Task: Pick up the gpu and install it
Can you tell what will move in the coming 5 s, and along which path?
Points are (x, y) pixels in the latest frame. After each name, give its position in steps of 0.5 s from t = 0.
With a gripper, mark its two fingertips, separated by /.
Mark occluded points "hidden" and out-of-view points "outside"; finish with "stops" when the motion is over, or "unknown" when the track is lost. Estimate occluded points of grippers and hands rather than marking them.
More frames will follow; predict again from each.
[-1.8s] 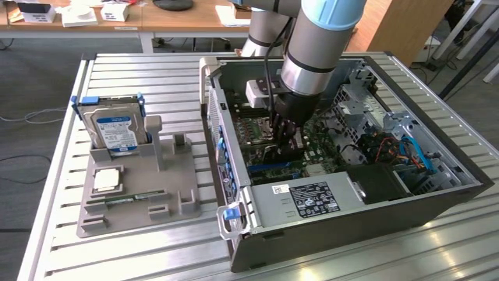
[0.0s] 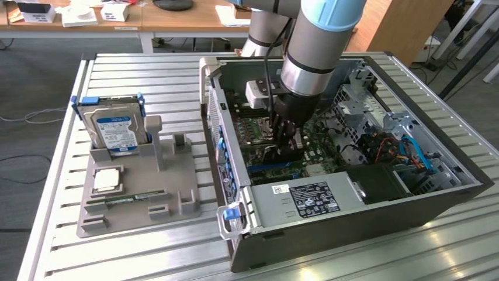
gripper: (274, 150)/(277, 157) (274, 150)/(277, 157) (274, 150)/(277, 157) (274, 150)/(277, 157) (273, 148)/(278, 159) (273, 148)/(278, 159) (273, 148)/(278, 159) (273, 147)/(278, 159) (274, 145)/(279, 157) (275, 142)/(280, 153) (276, 138)/(281, 150)

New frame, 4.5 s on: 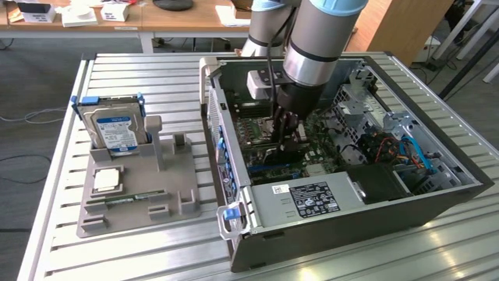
gripper: (275, 142)/(280, 153) (276, 138)/(281, 150) (277, 135)/(282, 147) (278, 132)/(283, 144) (279, 130)/(284, 142) stops

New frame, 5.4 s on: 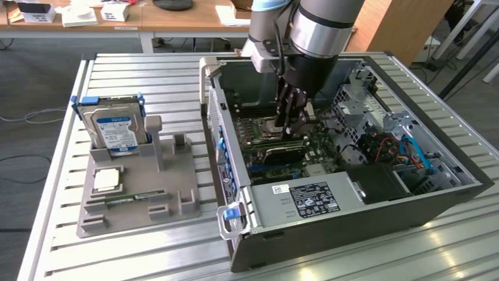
gripper: (280, 126)/(285, 138) (280, 126)/(285, 138) (281, 130)/(283, 135) (282, 132)/(282, 132) (282, 132)/(282, 132) (281, 133)/(281, 133) (280, 133)/(280, 133) (278, 134)/(278, 135) (274, 136)/(274, 136) (273, 139)/(273, 140) (271, 141)/(271, 142)

